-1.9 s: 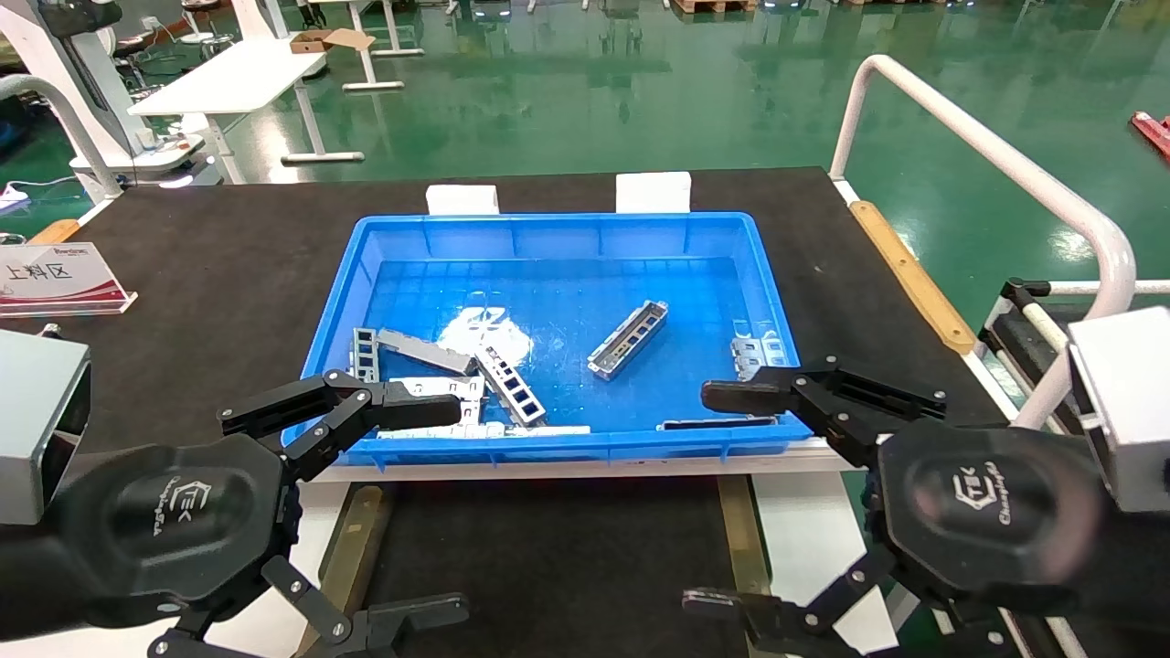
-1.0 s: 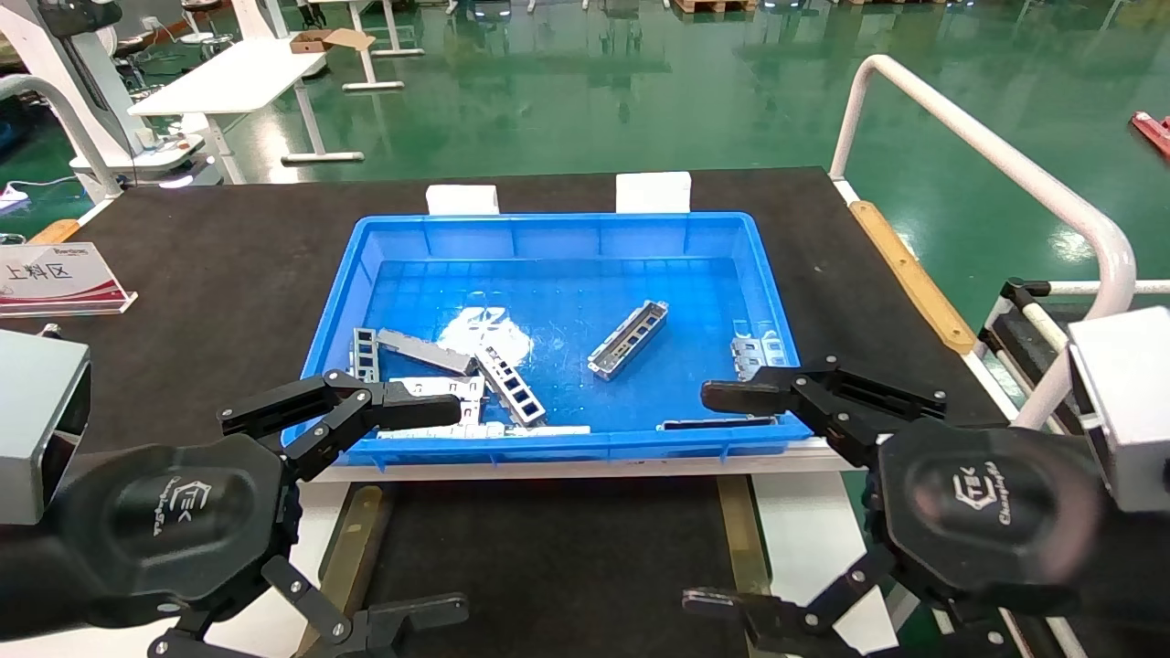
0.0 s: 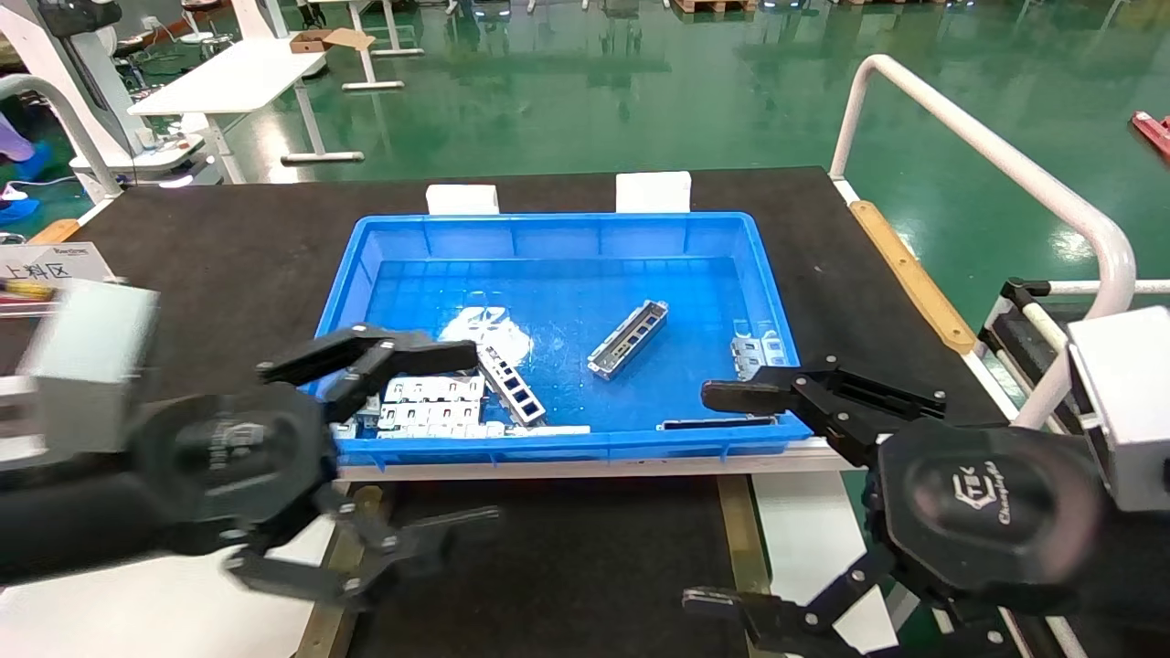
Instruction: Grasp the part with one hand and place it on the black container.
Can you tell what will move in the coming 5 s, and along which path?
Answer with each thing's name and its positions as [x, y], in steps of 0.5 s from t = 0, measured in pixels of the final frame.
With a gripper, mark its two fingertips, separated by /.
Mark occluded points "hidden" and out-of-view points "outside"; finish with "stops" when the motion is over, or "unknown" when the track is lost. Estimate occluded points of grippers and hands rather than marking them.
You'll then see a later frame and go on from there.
gray slotted metal part: [627, 340] [627, 340] [627, 340] [627, 340] [627, 340] [627, 340] [627, 336] [625, 316] [623, 295] [627, 271] [690, 283]
robot's left gripper: [450, 499]/[441, 362] [570, 407]/[544, 314] [641, 336]/[604, 272] [620, 343]/[579, 290] [638, 375]/[597, 323] [632, 373]/[592, 325] [615, 370]/[583, 334] [614, 370]/[598, 352] [617, 337]/[605, 324] [608, 295]/[596, 282] [647, 307]/[636, 290]
robot's right gripper: [710, 574]/[719, 415] [710, 574]/[719, 415] [710, 574]/[719, 415] [710, 574]/[719, 415] [710, 574]/[719, 415] [710, 574]/[719, 415] [709, 572]/[718, 416] [698, 554]/[707, 427] [685, 518]/[691, 453] [682, 491]/[684, 476] [683, 487]/[683, 480]

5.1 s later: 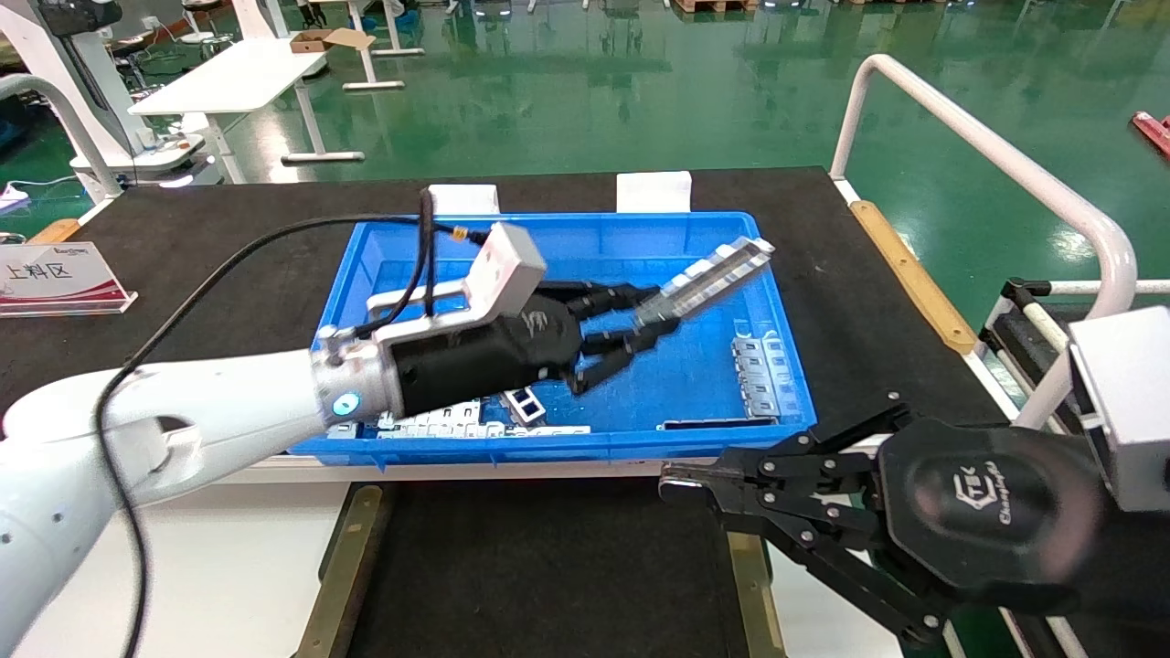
gray slotted metal part: [702, 285] [689, 430] [618, 579] [607, 645] [586, 603] [567, 573] [554, 553] [551, 543] [563, 547] [566, 553] [569, 557]
robot's left gripper: [651, 323]/[640, 305] [616, 458]/[609, 436] [553, 611]/[548, 587] outside/[542, 656] [551, 635]/[539, 624] [546, 600]/[532, 596] [538, 574]/[524, 574] [534, 571]/[519, 572] [545, 577]/[531, 578] [546, 583]/[530, 585] [555, 583]/[526, 581]
robot's right gripper: [683, 487]/[683, 480] [683, 487]/[683, 480] [683, 487]/[683, 480] [683, 487]/[683, 480] [683, 487]/[683, 480] [683, 487]/[683, 480] [683, 487]/[683, 480] [683, 487]/[683, 480] [683, 487]/[683, 480] [682, 490]/[684, 477] [684, 513]/[689, 457]

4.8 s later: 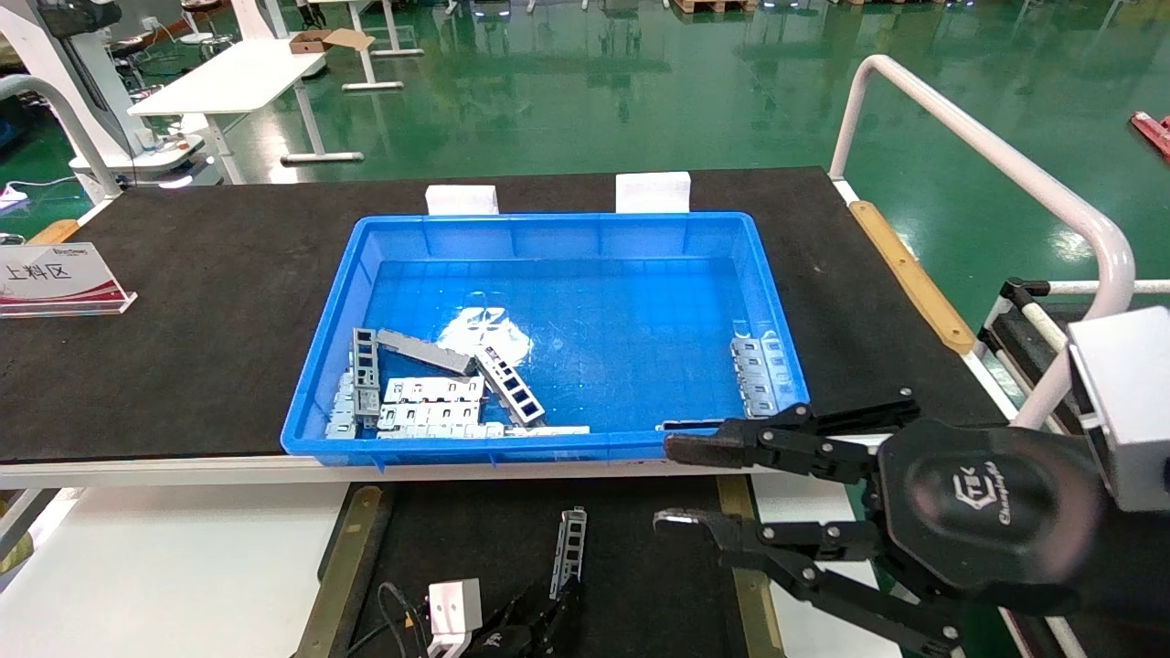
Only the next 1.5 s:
robot's left gripper: [550, 585]/[528, 585] [565, 593]/[525, 578] [551, 642]/[507, 595] outside/[491, 600]
robot's right gripper: [683, 501]/[686, 467] [690, 534]/[697, 440] [705, 564]/[713, 421] [710, 573]/[719, 415]

